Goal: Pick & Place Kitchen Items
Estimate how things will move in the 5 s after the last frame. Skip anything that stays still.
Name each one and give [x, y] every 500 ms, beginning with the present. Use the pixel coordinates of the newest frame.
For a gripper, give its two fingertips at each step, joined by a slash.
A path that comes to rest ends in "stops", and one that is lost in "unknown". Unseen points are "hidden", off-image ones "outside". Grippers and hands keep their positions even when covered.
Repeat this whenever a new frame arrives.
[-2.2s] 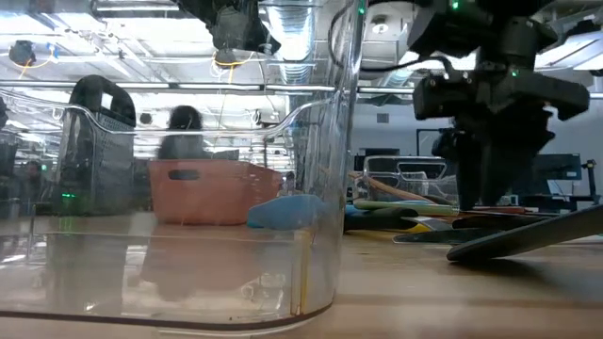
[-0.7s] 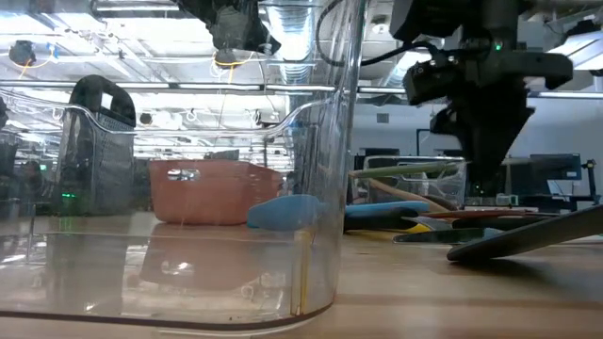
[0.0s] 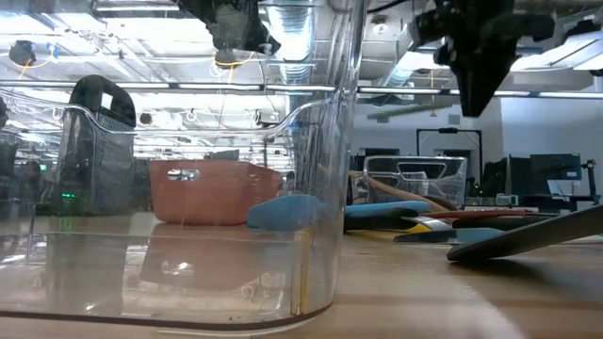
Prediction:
green-handled knife: [452, 106] [434, 43] [428, 51] [422, 59] [403, 50] [370, 58] [355, 64] stops
robot's left gripper: [278, 46]/[280, 42] [278, 45]/[280, 42] [278, 47]/[281, 43] [269, 76]/[272, 74] [276, 67]/[279, 64] [291, 27]/[295, 21] [314, 24]/[318, 17] [324, 29]/[328, 20] [323, 30]/[328, 21] [328, 26]/[338, 10] [344, 20]/[353, 4]
robot's right gripper: [470, 116]/[466, 116] [433, 58]/[434, 57] [405, 55]/[407, 53] [424, 75]/[425, 74] [395, 51]/[397, 54] [359, 69]/[362, 70] [346, 75]/[350, 76] stops

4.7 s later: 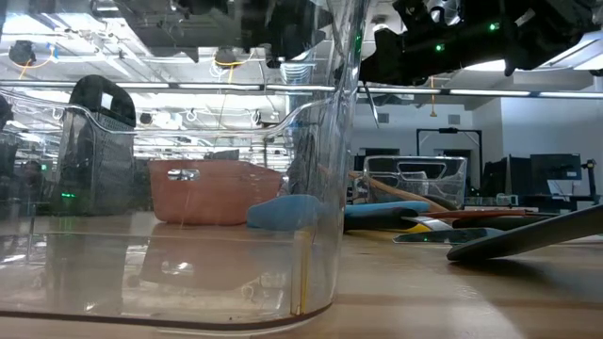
green-handled knife: [352, 65] [352, 65] [352, 65] [353, 65] [349, 60] [322, 50] [269, 45] [227, 70] [235, 129] hidden hidden
robot's left gripper: [334, 29]/[344, 14] [351, 19]/[361, 3] [354, 15]/[358, 8] [356, 12]/[356, 12] [355, 22]/[355, 22] [347, 33]/[347, 33] [282, 7]/[282, 7] [248, 49]/[248, 49] [259, 123]/[259, 123] [256, 156]/[256, 156] [260, 168]/[263, 165]
robot's right gripper: [347, 74]/[350, 75] [347, 74]/[350, 75] [347, 74]/[350, 75] [346, 75]/[352, 76] [356, 74]/[370, 70] [399, 50]/[411, 46] [431, 69]/[431, 69] [425, 78]/[425, 78] [425, 79]/[425, 79] stops

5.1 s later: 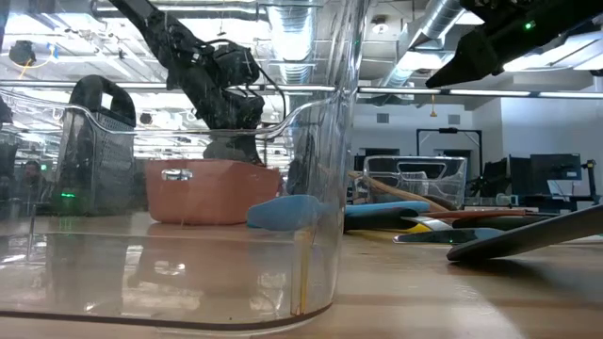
robot's left gripper: [259, 168]/[263, 165] [272, 139]/[276, 135] [276, 78]/[278, 72] [301, 5]/[301, 4] outside outside [366, 16]/[366, 15] [380, 90]/[380, 90] [401, 67]/[401, 67] [435, 92]/[435, 92] [351, 176]/[351, 176]
robot's right gripper: [427, 84]/[427, 84] [427, 84]/[427, 84] [428, 86]/[428, 86] [428, 86]/[428, 86] [428, 86]/[428, 86] [428, 86]/[428, 86] [427, 87]/[427, 87] [428, 90]/[428, 90] [428, 94]/[428, 94] [429, 97]/[429, 97] [431, 100]/[431, 100]

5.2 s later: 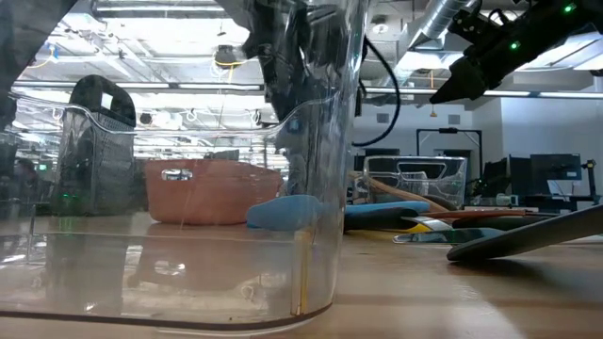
teal spoon: hidden hidden hidden hidden hidden hidden hidden hidden [322, 78] [309, 95] [307, 60]
robot's left gripper: [323, 187]/[323, 187] [307, 192]/[307, 193] [306, 192]/[311, 192] [295, 208]/[299, 210] [295, 220]/[299, 222] [297, 222]/[298, 222] [302, 191]/[303, 191] [303, 115]/[304, 115] [317, 83]/[318, 83] [300, 97]/[300, 97] [309, 75]/[309, 74]
robot's right gripper: [431, 100]/[431, 100] [431, 100]/[431, 100] [431, 100]/[431, 100] [431, 100]/[431, 100] [431, 100]/[431, 100] [431, 100]/[431, 100] [431, 100]/[431, 100] [431, 100]/[431, 100] [424, 100]/[424, 100] [413, 90]/[413, 90] [355, 47]/[355, 47]

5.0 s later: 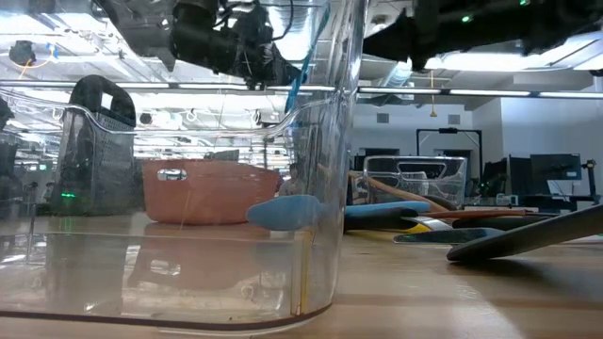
teal spoon: [307, 60] [307, 60] [308, 60] [309, 60] [308, 59] [325, 53] [362, 65] [395, 111] [404, 159] [408, 179] [411, 193]
robot's right gripper: [355, 47]/[355, 47] [334, 48]/[335, 49] [304, 44]/[316, 54] [305, 44]/[319, 55] [311, 48]/[313, 50] [321, 36]/[322, 37] [373, 58]/[374, 59] [380, 101]/[381, 101] [388, 157]/[389, 158] [391, 178]/[392, 178] [379, 152]/[389, 157]

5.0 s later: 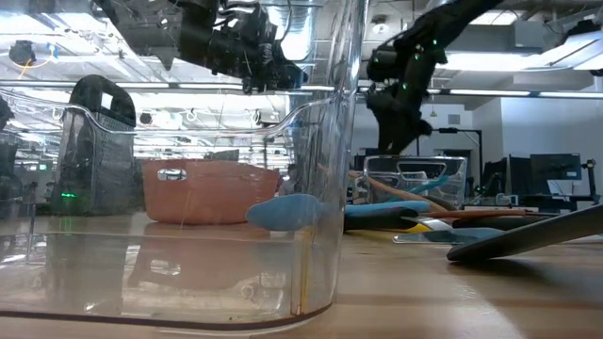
robot's left gripper: [304, 81]/[311, 75] [301, 91]/[307, 86] [301, 90]/[307, 85] [301, 90]/[307, 85] [301, 89]/[308, 84] [301, 88]/[308, 83] [303, 86]/[309, 80] [311, 76]/[314, 67] [314, 69]/[316, 53] [317, 53]/[318, 36] [322, 26]/[322, 6]
robot's right gripper: [379, 152]/[389, 157] [378, 98]/[378, 98] [387, 22]/[387, 22] [401, 34]/[401, 34] [403, 59]/[403, 59] [405, 70]/[405, 70] [408, 78]/[408, 78] stops

